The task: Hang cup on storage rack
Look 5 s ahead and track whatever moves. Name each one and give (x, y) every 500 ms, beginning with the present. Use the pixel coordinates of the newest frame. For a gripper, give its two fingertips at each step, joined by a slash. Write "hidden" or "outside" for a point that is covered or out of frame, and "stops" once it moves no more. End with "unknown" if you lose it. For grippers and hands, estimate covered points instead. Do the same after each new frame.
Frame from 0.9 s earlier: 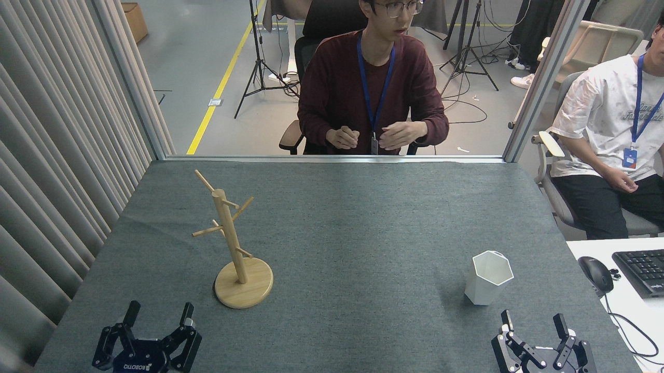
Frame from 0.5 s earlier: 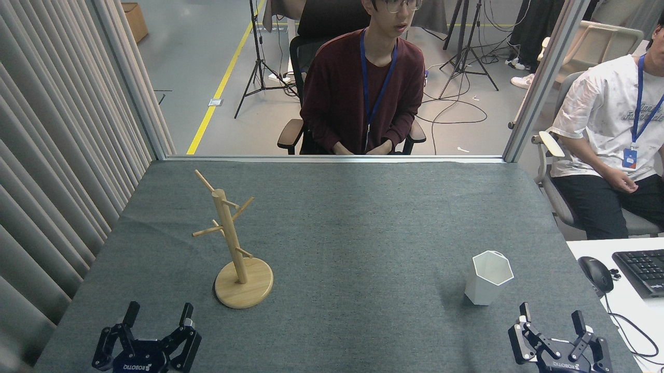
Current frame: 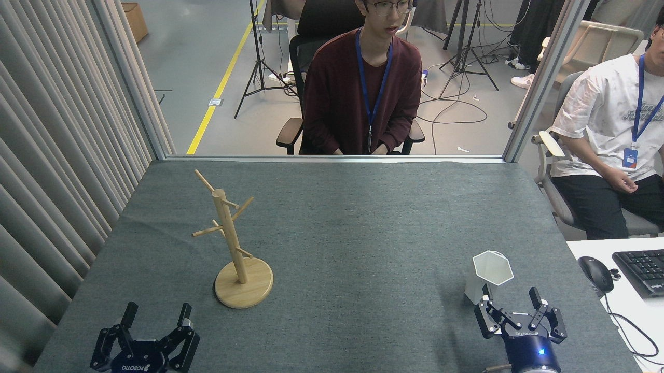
white hexagonal cup: (488, 278) (488, 278) (488, 276) (440, 266) (346, 267) (299, 287) (284, 297) (278, 298) (274, 297) (241, 283) (191, 262)
robot's left gripper: (136, 302)/(185, 302) (134, 303)/(183, 302) (129, 304)/(179, 303) (146, 301)/(194, 304) (241, 296)/(283, 320) (251, 295)/(292, 320) (256, 287)/(299, 314) (274, 285)/(296, 299) (273, 282)/(296, 296) (233, 268)/(259, 277) (170, 248)/(195, 255)
robot's right gripper: (530, 287)/(487, 286) (515, 275)/(475, 275) (513, 270)/(474, 269) (480, 254)/(454, 257) (344, 258)/(314, 277) (302, 284)/(270, 306) (295, 285)/(262, 306) (286, 289)/(253, 311) (309, 275)/(256, 309) (470, 269)/(425, 268) (488, 290)/(443, 290)

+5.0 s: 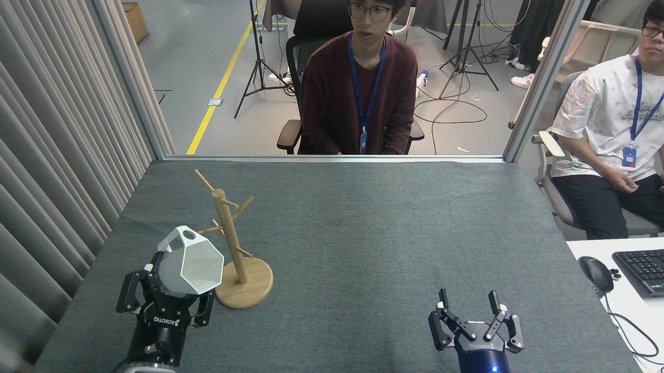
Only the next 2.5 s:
white hexagonal cup: (190, 261) (201, 253) (210, 250) (212, 255) (214, 257) (218, 256)
robot's left gripper: (170, 247)/(194, 255) (173, 237)/(196, 245) (193, 236)/(232, 254) (197, 241)/(235, 259) (191, 255)/(232, 272) (178, 279)/(226, 283)
robot's right gripper: (488, 290)/(443, 290) (490, 291)/(444, 290) (500, 291)/(454, 290) (500, 292)/(455, 290) (499, 292)/(454, 290) (507, 298)/(461, 298)

